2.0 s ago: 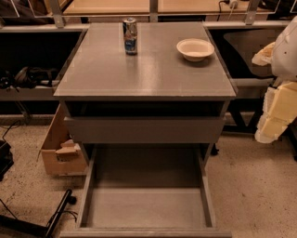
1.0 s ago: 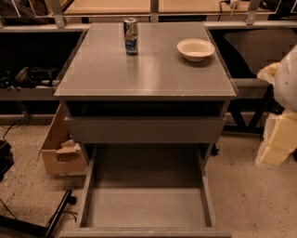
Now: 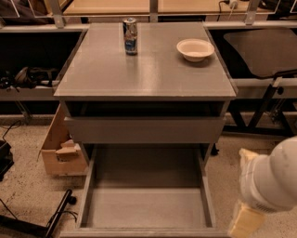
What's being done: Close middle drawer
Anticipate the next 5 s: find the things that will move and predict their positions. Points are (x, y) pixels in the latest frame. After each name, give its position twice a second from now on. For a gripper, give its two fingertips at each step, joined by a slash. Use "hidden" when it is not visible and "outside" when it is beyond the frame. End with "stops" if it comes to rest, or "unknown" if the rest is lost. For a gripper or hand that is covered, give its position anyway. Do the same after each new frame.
robot gripper: (241, 152)/(236, 236) (235, 191)/(231, 236) outside outside outside outside outside outside (169, 236)/(168, 236) (164, 235)/(163, 236) (162, 233)/(161, 236)

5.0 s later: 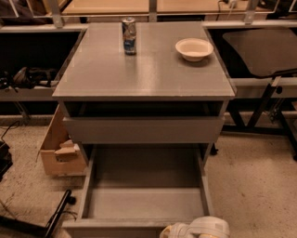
grey drawer: (145, 188) (146, 184) (146, 174) (146, 168) (146, 159) (146, 152) (146, 147) (146, 146) (146, 146) (146, 145) (146, 141)
robot gripper: (162, 233)/(161, 236) (160, 228)/(158, 233) (159, 224)/(157, 229) (158, 205)/(156, 209) (157, 188)/(155, 192) (157, 180)/(156, 184) (158, 170)/(157, 174) (158, 169)/(156, 173) (158, 169)/(156, 173) (158, 167)/(154, 179) (161, 159)/(153, 191)

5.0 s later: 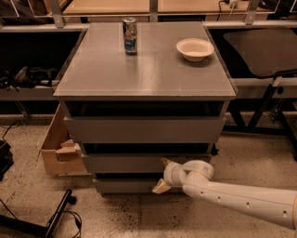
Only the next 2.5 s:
robot gripper: (161, 159)/(153, 191) (162, 159)/(153, 192) (161, 161)/(154, 183) (169, 178)/(166, 188) (186, 201)/(184, 207) (214, 174)/(213, 182)

